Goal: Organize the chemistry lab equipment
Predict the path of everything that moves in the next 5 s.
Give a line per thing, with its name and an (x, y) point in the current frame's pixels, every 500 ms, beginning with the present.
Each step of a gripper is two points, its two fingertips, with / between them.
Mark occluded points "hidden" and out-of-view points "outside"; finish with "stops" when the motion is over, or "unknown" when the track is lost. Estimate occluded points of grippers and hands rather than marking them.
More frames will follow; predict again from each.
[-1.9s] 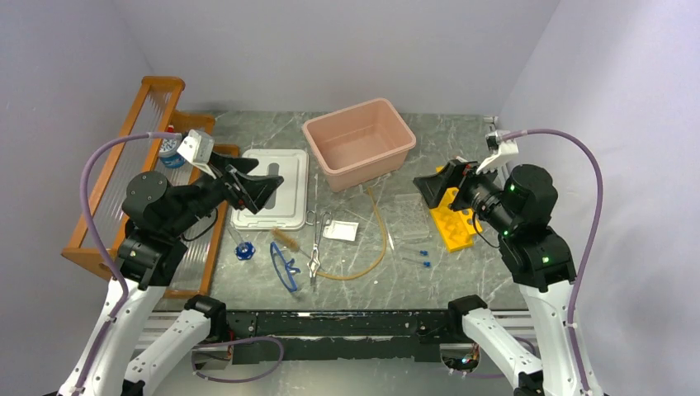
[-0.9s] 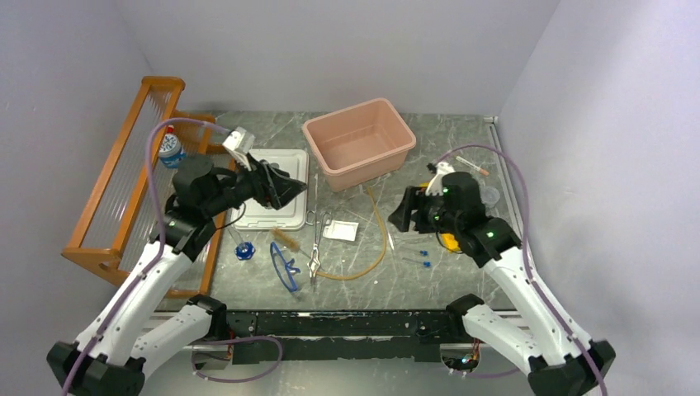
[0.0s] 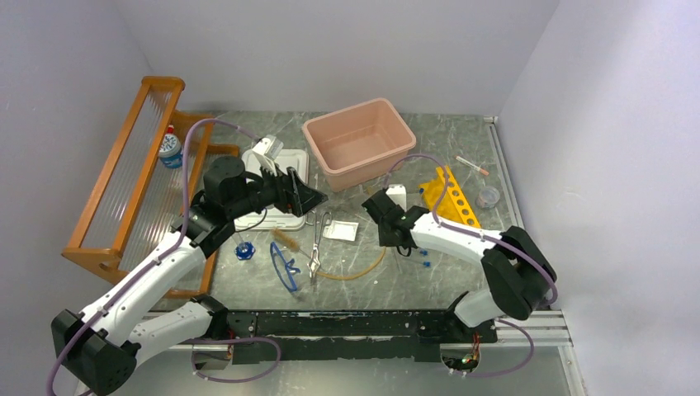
clear glass test tube: hidden hidden (382, 218) (377, 214) (372, 210) (367, 206) (371, 202) (372, 200) (374, 198) (400, 175) (441, 162)
robot's left gripper: (309, 186)/(327, 196) (310, 186)/(328, 195) (320, 196)/(336, 203) (343, 216)/(359, 223) (364, 218)/(376, 224) (369, 213)/(372, 215) (367, 210)/(369, 214) (366, 214)/(368, 218) (365, 214)/(367, 218) (339, 182)/(361, 205) (326, 179)/(350, 200)
robot's right gripper: (388, 238)/(397, 238) (387, 238)/(392, 237) (385, 222)/(390, 222) (381, 197)/(386, 198) (368, 187)/(372, 188) (360, 188)/(375, 192) (372, 169)/(389, 171) (376, 177)/(383, 178) (376, 183)/(381, 183) (403, 155)/(409, 155) (452, 144)/(458, 146)

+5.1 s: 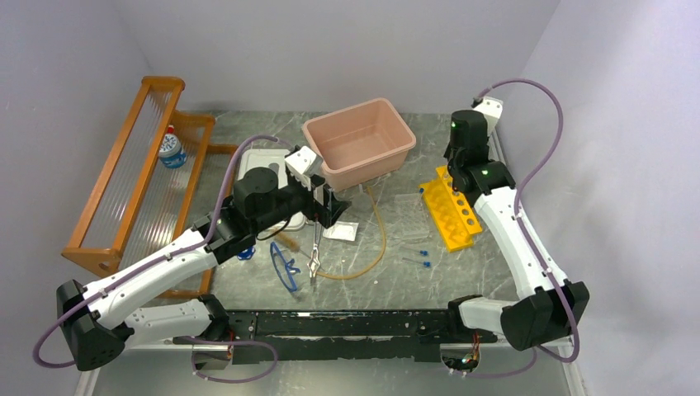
clear glass test tube: (446, 161) (454, 164) (450, 166) hidden hidden hidden (440, 177) stops
robot's left gripper: (326, 180)/(351, 201) (338, 191)/(359, 214) (338, 193)/(359, 217) (338, 193)/(359, 217) (339, 194)/(359, 217) (338, 193)/(358, 216) (337, 197)/(357, 219) (339, 199)/(359, 219) stops
robot's right gripper: (460, 144)/(466, 146) (466, 147)/(472, 149) (461, 149)/(467, 151) (453, 160)/(459, 162) (450, 160)/(456, 162) (441, 143)/(466, 151) (438, 173)/(458, 181) (431, 224)/(442, 230) (427, 252)/(433, 257) stops

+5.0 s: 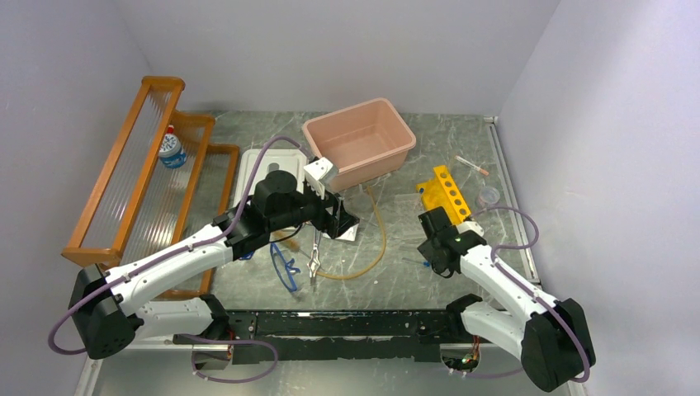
small blue-capped tube: (418, 261) (416, 260) (412, 254) (401, 237) (393, 229) (393, 224) (392, 221) (390, 222) (403, 211) hidden hidden
robot's left gripper: (341, 201)/(359, 219) (341, 202)/(359, 219) (350, 221)/(366, 234) (378, 250)/(390, 257) (393, 247)/(397, 249) (395, 241)/(395, 243) (381, 235)/(381, 236) (379, 237)/(380, 239) (374, 221)/(382, 238) (349, 195)/(365, 212) (347, 198)/(364, 215)
robot's right gripper: (425, 252)/(434, 262) (424, 257)/(428, 261) (421, 253)/(423, 256) (405, 222)/(407, 224) (397, 219)/(400, 221) (390, 207)/(405, 215) (390, 208)/(397, 211) (391, 214)/(396, 216) (399, 207)/(401, 207) (428, 202)/(431, 202) (427, 194)/(430, 195)

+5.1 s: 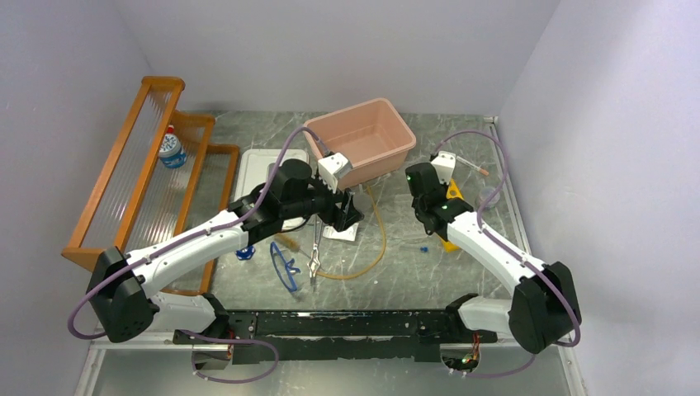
robot's left gripper: (347, 198)/(363, 216) (347, 200)/(364, 216) (347, 199)/(364, 215) (347, 198)/(363, 214) (346, 198)/(363, 214) (343, 200)/(359, 216) (342, 200)/(358, 216) (343, 202)/(359, 218) (343, 202)/(359, 218) (341, 204)/(356, 220) (340, 215)/(354, 227)
robot's right gripper: (426, 195)/(429, 196) (426, 191)/(429, 192) (425, 195)/(428, 196) (422, 196)/(428, 197) (418, 193)/(435, 197) (431, 218)/(437, 221) (428, 243)/(439, 251) (422, 244)/(431, 253) (420, 244)/(423, 247) (411, 243)/(423, 251) (409, 247)/(412, 249)

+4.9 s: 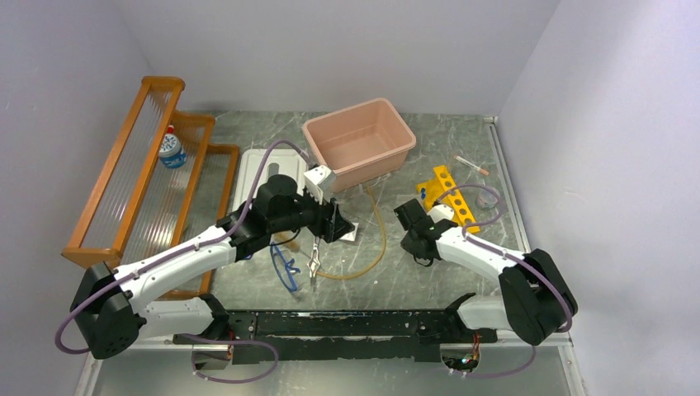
robot's left gripper: (339, 212)/(354, 226) (356, 237)/(373, 245) (374, 244)/(381, 246) (382, 241)/(383, 242) (373, 236)/(374, 238) (365, 236)/(365, 238) (365, 238)/(366, 239) (358, 218)/(367, 236) (341, 205)/(356, 220) stops
robot's right gripper: (409, 246)/(412, 248) (392, 235)/(394, 237) (377, 222)/(379, 223) (375, 215)/(387, 220) (380, 213)/(388, 215) (378, 221)/(385, 222) (376, 221)/(380, 222) (394, 209)/(396, 209) (425, 200)/(428, 201) (436, 194)/(438, 194) (428, 198)/(431, 199)

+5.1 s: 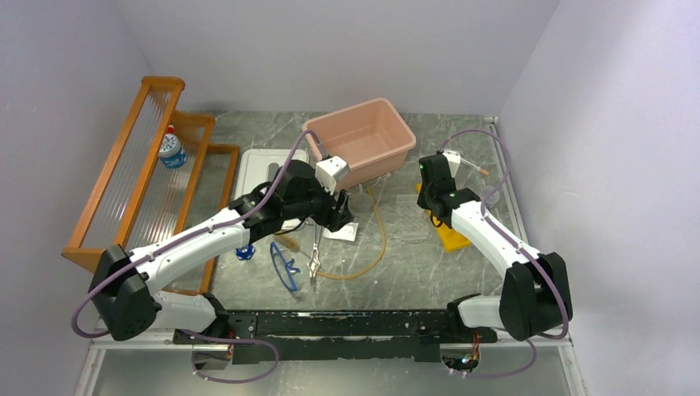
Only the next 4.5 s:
robot's left gripper: (337, 203)/(353, 217) (336, 203)/(352, 217) (336, 203)/(352, 217) (330, 198)/(348, 211) (307, 199)/(328, 207) (289, 197)/(312, 203) (284, 195)/(309, 201) stops
robot's right gripper: (427, 198)/(430, 199) (424, 201)/(428, 202) (418, 198)/(434, 202) (417, 195)/(432, 199) (376, 222)/(391, 222) (352, 216)/(362, 213) (343, 213)/(349, 209) (343, 214)/(347, 210) (336, 213)/(337, 211) (334, 200)/(336, 199)

